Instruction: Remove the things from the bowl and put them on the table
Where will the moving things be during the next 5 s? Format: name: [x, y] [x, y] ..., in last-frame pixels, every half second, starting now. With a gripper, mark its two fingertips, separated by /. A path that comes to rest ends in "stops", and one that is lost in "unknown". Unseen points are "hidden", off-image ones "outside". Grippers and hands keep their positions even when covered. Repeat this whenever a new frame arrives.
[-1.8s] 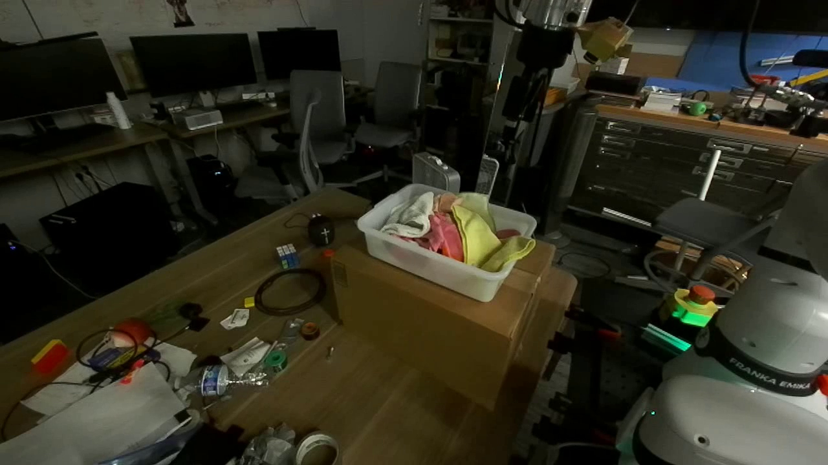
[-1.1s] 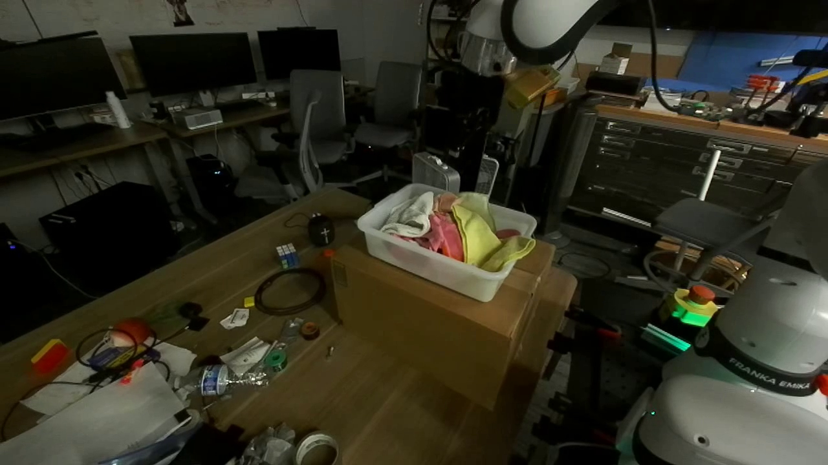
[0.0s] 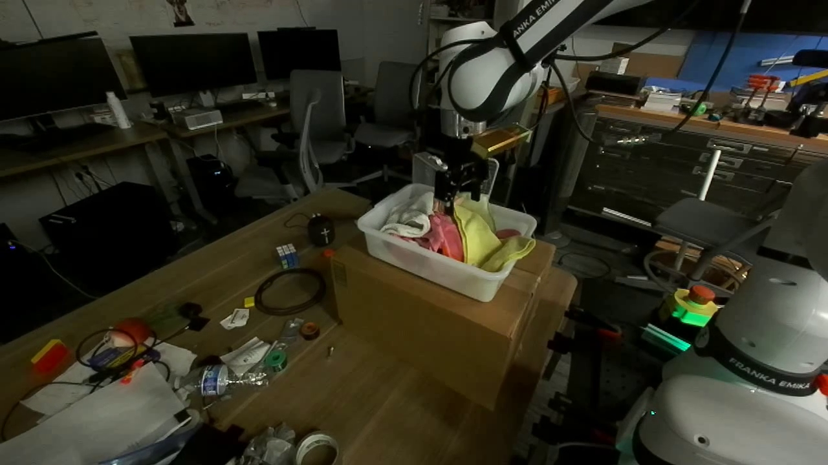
yellow cloth: [488, 238] [488, 238] [488, 238] [488, 238] [489, 238] [483, 220] [467, 146] [468, 120] [468, 93] [444, 113] [408, 205]
pink shirt: [448, 238] [448, 238] [448, 239] [447, 239] [446, 239] [440, 218] [437, 174] [436, 156] [434, 137] [401, 170] [358, 279]
peach printed shirt: [445, 211] [445, 212] [445, 214] [445, 215] [445, 216] [433, 197] [413, 152] [408, 136] [404, 120] [363, 150] [317, 248]
white towel: [409, 217] [409, 217] [409, 217] [409, 217] [409, 217] [402, 219] [382, 218] stops
gripper: [474, 200]/[450, 214] [475, 213]/[450, 226] [472, 217]/[448, 231] [467, 224]/[453, 233] [459, 224]/[458, 225] [450, 180]/[449, 181] [452, 89]/[451, 89] [470, 22]/[468, 22] outside [419, 32]/[418, 33] [366, 70]/[365, 71]

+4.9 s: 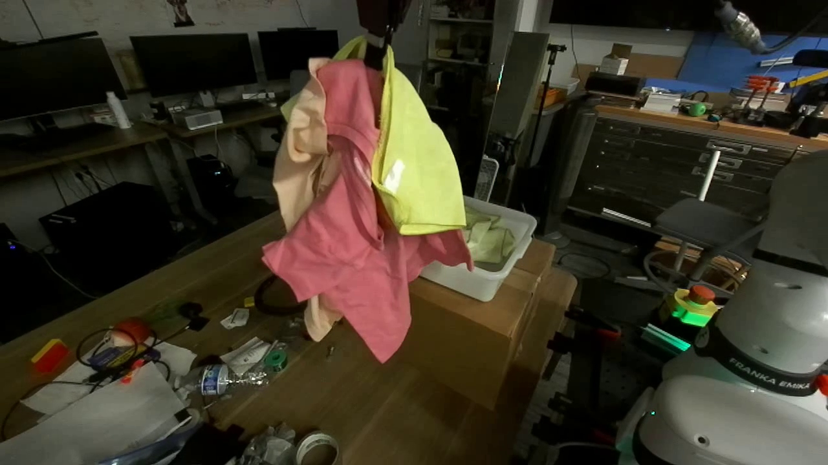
yellow cloth: [414, 150] [395, 332] [399, 389] stops
pink shirt: [362, 220] [352, 410] [362, 455] stops
peach printed shirt: [314, 194] [328, 371] [344, 421] stops
gripper: [375, 61]/[373, 62] [372, 82]/[366, 100] [400, 80]/[394, 117] [419, 111]/[416, 138] [409, 153]/[407, 176] [401, 177]/[398, 200] [406, 192]/[403, 215] [409, 207]/[406, 229] [408, 214]/[405, 236] [409, 226]/[407, 237] [405, 230]/[405, 231]

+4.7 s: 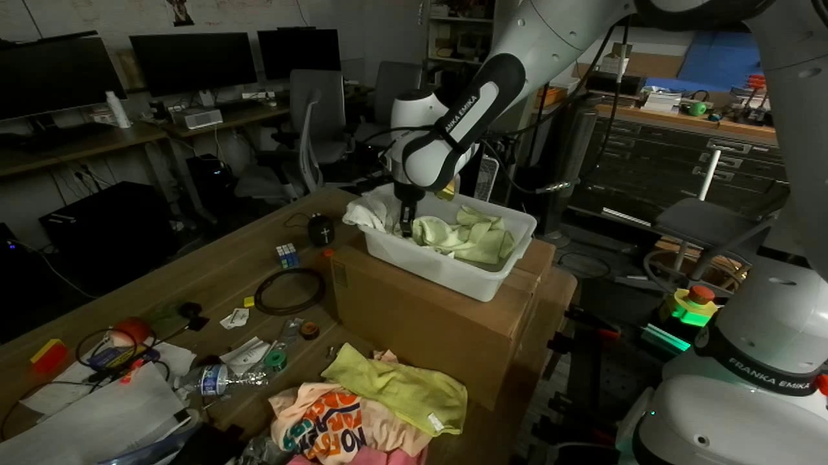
pale green towel: [457, 236] [444, 230] [434, 191] [425, 143] [411, 134] [362, 201] [370, 348] [378, 389] stops
gripper: [408, 230]/[407, 235] [402, 216]/[402, 217] [407, 147]/[406, 148] [411, 81]/[409, 82] [393, 55]/[392, 57] [335, 113]/[333, 115] [356, 143]/[347, 156] [369, 127]/[356, 156] [373, 141]/[364, 168] [358, 145]/[350, 170] [354, 165]/[350, 188]

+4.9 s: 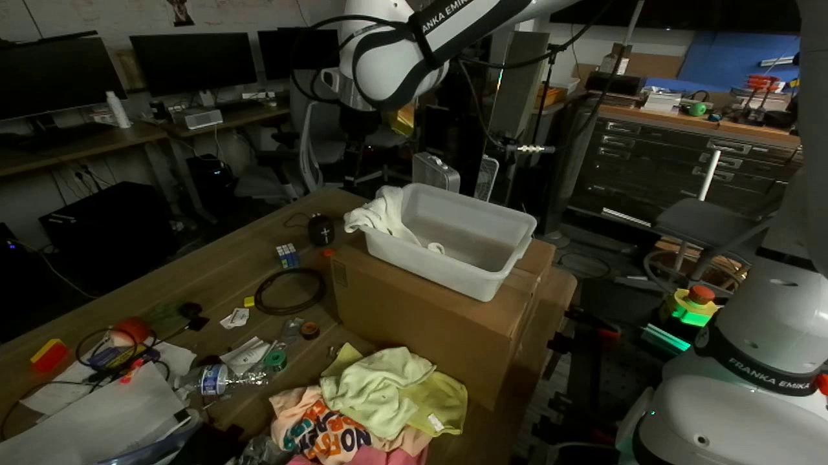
white towel: [386, 218] [386, 218] [386, 218] [386, 218] [388, 218] [388, 218] [390, 218] [392, 219] [391, 221] [373, 197] [355, 173]
gripper: [355, 162]/[350, 184] [347, 184]/[343, 206] [344, 194]/[340, 215] [348, 200]/[345, 221] [355, 208]/[352, 228] [356, 210]/[354, 230] [361, 213]/[358, 233] [364, 221]/[362, 236] [362, 227]/[361, 231] [353, 210]/[352, 212] [325, 131]/[324, 133]

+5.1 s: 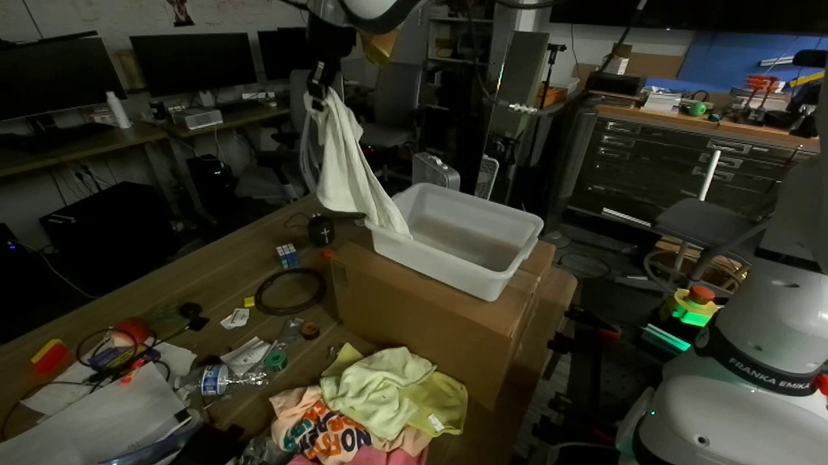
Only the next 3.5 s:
white towel: [351, 167] [339, 178] [331, 210] [351, 353] [362, 408] stops
gripper: [321, 104]/[319, 106] [310, 40]/[308, 43] [295, 100]/[292, 102] [335, 126]/[326, 133] [411, 117]/[403, 139] [464, 126]/[457, 147] [460, 120]/[444, 139] [456, 113]/[435, 129]

